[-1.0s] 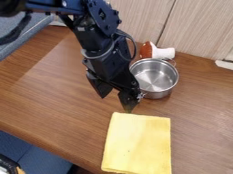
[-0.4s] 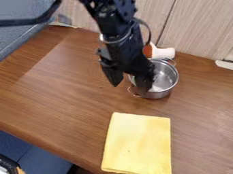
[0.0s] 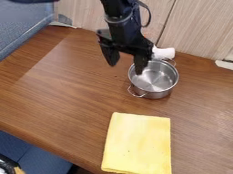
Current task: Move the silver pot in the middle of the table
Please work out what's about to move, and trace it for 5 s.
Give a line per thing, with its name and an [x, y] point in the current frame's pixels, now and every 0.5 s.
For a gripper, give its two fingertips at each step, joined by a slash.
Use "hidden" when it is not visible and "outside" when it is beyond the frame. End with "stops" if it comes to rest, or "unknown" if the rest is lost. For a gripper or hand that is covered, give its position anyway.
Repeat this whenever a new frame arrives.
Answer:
silver pot: [153, 78] [153, 78] [157, 80] [161, 81] [162, 77] [137, 67] [95, 64] [77, 76] [81, 80] [83, 82] [83, 82]
black robot gripper: [112, 66]/[138, 74] [120, 68]/[145, 75] [127, 73]/[145, 78] [134, 78]/[143, 82] [135, 77]/[140, 80] [109, 70]/[113, 73] [71, 72]/[73, 74] [55, 82]/[58, 84] [59, 87]/[63, 89] [54, 86]/[66, 87] [45, 76]/[69, 79]

